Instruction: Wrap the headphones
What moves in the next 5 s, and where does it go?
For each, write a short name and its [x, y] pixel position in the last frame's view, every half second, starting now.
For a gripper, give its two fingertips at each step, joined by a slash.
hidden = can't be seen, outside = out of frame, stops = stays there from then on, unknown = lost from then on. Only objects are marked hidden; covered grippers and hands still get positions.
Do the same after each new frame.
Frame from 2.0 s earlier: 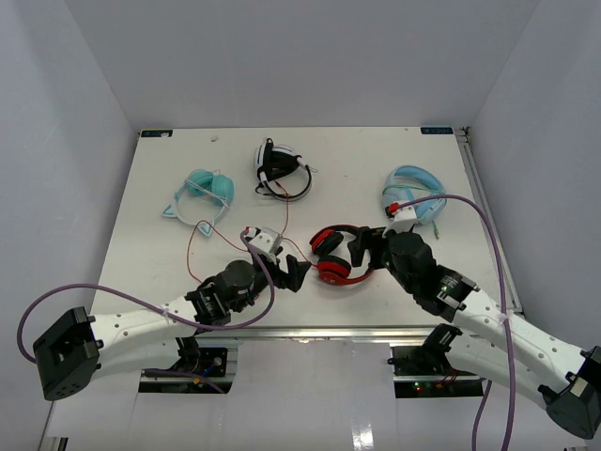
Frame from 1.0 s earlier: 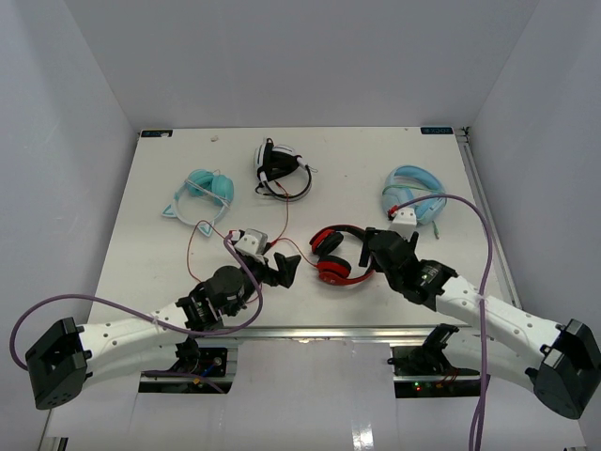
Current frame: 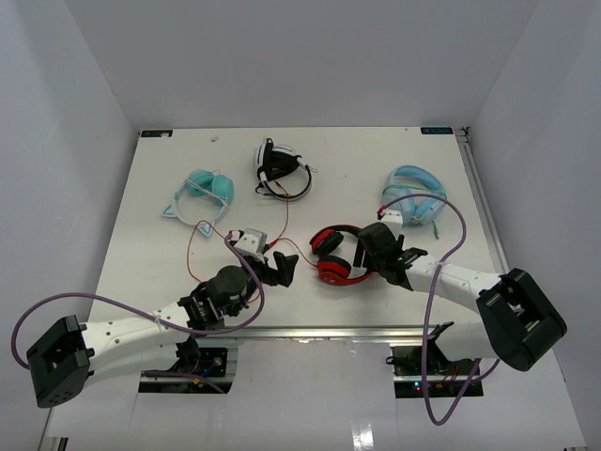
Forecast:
red and black wired headphones: [339, 255] [339, 255] [333, 254] [328, 265] [328, 280] [335, 275] [326, 253] [318, 221] [313, 208] [313, 206] [314, 216]
robot's left gripper: [269, 245]/[297, 255] [270, 246]/[298, 256] [302, 213]/[332, 221] [316, 212]/[341, 228] [325, 231]/[339, 247] [324, 235]/[327, 239] [293, 221]/[298, 223] [259, 177]/[265, 177] [263, 179]/[268, 179] [269, 179]/[274, 179] [275, 181]/[279, 181]
robot's right gripper: [360, 256]/[381, 260] [362, 260]/[379, 264] [365, 247]/[367, 247] [354, 244]/[356, 244] [347, 252]/[348, 251] [338, 260]/[360, 247] [354, 253]/[377, 236] [342, 280]/[353, 249] [327, 293]/[329, 258] [310, 308]/[307, 272] [299, 302]/[297, 274]

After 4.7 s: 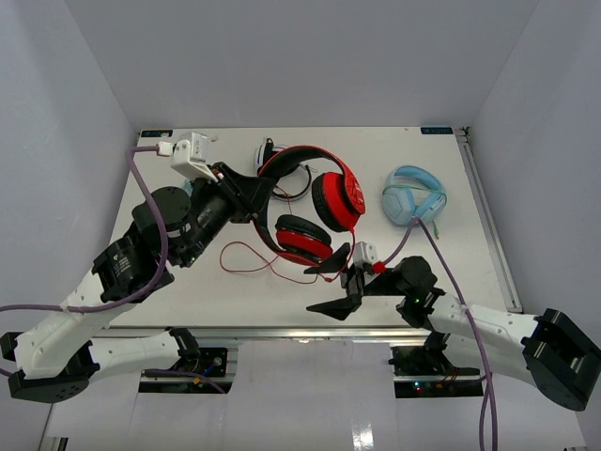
red and black wired headphones: [314, 208] [314, 221] [312, 262] [308, 293] [303, 298] [299, 285] [298, 278] [307, 279] [315, 294] [313, 309] [314, 291]
robot's left gripper: [269, 179]/[274, 179] [279, 185]/[283, 184] [304, 218]/[306, 219] [303, 276]/[305, 280] [283, 261]/[288, 264] [267, 247]/[272, 249] [268, 247]/[272, 249] [271, 227]/[275, 230] [315, 248]/[317, 250] [314, 277]/[316, 279] [287, 259]/[292, 261]
robot's right gripper: [306, 306]/[304, 272] [294, 304]/[292, 277] [287, 283]/[287, 283] [310, 243]/[310, 243] [342, 247]/[342, 247] [343, 252]/[343, 252] [340, 250]/[340, 250] [340, 244]/[340, 244] [329, 235]/[329, 235] [342, 208]/[342, 208] [354, 210]/[354, 210]

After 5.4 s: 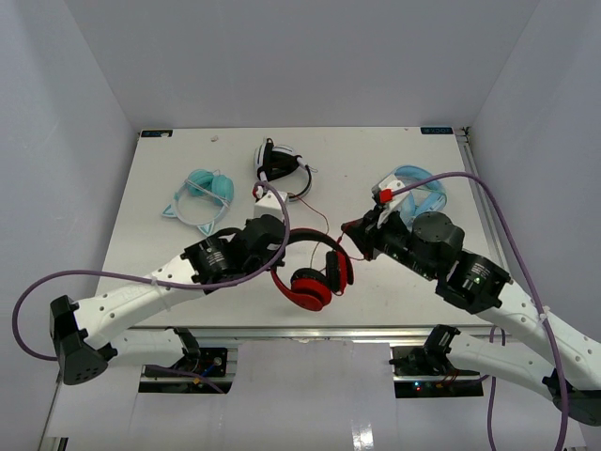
red and black wired headphones: [313, 272] [307, 262] [305, 259] [307, 254] [312, 247] [319, 235] [318, 228] [308, 221] [297, 219] [294, 215] [301, 217]
robot's left gripper: [276, 244]/[281, 245] [268, 238]/[273, 238] [265, 238]/[270, 238] [266, 236]/[271, 236] [271, 233]/[276, 232] [275, 229]/[280, 228] [274, 225]/[279, 223] [266, 223]/[270, 221] [255, 224]/[259, 221] [258, 223]/[261, 220] [265, 226]/[268, 223]
robot's right gripper: [341, 226]/[341, 226] [323, 241]/[323, 241] [312, 238]/[312, 238] [303, 251]/[303, 250] [296, 265]/[297, 263] [288, 275]/[289, 274] [288, 284]/[288, 283] [294, 280]/[296, 278] [295, 277]/[296, 276] [293, 288]/[295, 285] [279, 286]/[283, 279]

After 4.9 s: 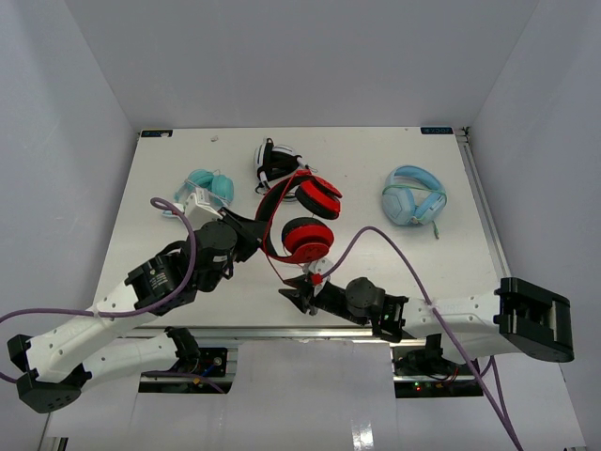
red and black wired headphones: [300, 217] [301, 220] [288, 209] [280, 192] [280, 206] [282, 230] [280, 262] [290, 263] [298, 255] [300, 252] [305, 247]
robot's left gripper: [265, 226]/[268, 223] [265, 226]/[268, 224] [246, 216]/[250, 213] [236, 197]/[240, 194] [222, 190]/[226, 187] [231, 204]/[236, 203] [243, 233]/[248, 235] [256, 229]/[261, 232] [258, 222]/[263, 223] [258, 224]/[262, 226] [267, 225]/[272, 226]
robot's right gripper: [279, 287]/[283, 280] [281, 284]/[282, 283] [306, 288]/[306, 288] [307, 293]/[307, 293] [309, 297]/[309, 297] [314, 283]/[314, 283] [334, 228]/[334, 228] [344, 219]/[344, 219] [328, 234]/[328, 234] [329, 224]/[329, 224] [317, 230]/[317, 230]

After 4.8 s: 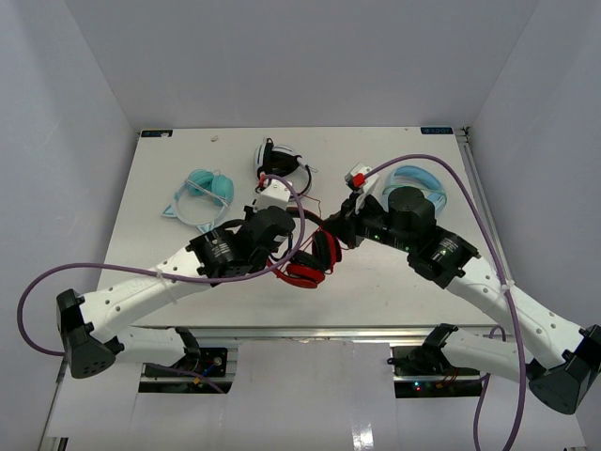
red and black wired headphones: [303, 249] [308, 244] [312, 239] [314, 234] [316, 231] [318, 228] [318, 222] [316, 213] [315, 214] [315, 214] [309, 219]
robot's left gripper: [262, 224]/[267, 225] [270, 222]/[274, 223] [269, 224]/[274, 224] [270, 223]/[274, 222] [272, 221]/[277, 220] [273, 221]/[278, 221] [271, 219]/[276, 217] [269, 213]/[273, 211] [268, 212]/[273, 211] [268, 214]/[272, 213] [263, 220]/[267, 218]
robot's right gripper: [321, 224]/[321, 224] [314, 240]/[314, 240] [308, 248]/[308, 247] [301, 254]/[302, 253] [292, 267]/[293, 266] [288, 277]/[288, 277] [283, 275]/[283, 275] [286, 279]/[287, 278] [286, 281]/[288, 280] [284, 287]/[286, 285] [281, 289]/[283, 286]

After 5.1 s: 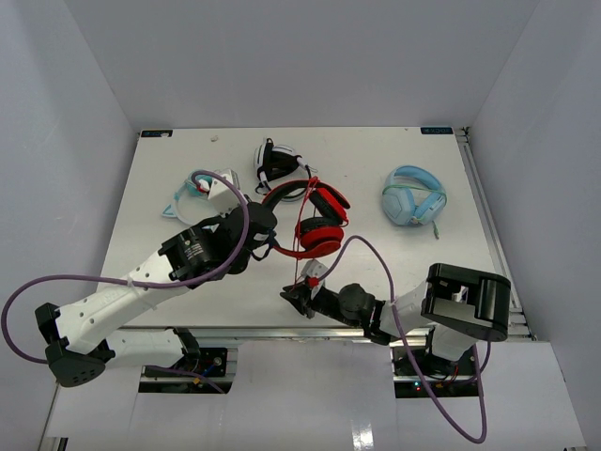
red and black wired headphones: [309, 219] [309, 219] [309, 220] [302, 251] [290, 284] [290, 278] [293, 270] [295, 272] [297, 268] [299, 264] [300, 259]
robot's left gripper: [263, 221]/[267, 219] [264, 222]/[268, 220] [264, 221]/[268, 219] [260, 226]/[264, 225] [264, 248]/[268, 250] [262, 239]/[266, 242] [262, 229]/[266, 231] [269, 236]/[272, 238] [269, 231]/[272, 233] [268, 227]/[272, 229] [267, 224]/[271, 226]
robot's right gripper: [280, 292]/[282, 288] [269, 295]/[270, 292] [269, 299]/[269, 299] [291, 290]/[291, 290] [315, 248]/[315, 248] [326, 253]/[326, 253] [335, 263]/[335, 263] [334, 257]/[334, 257] [334, 258]/[334, 258] [335, 258]/[335, 258] [323, 250]/[323, 250]

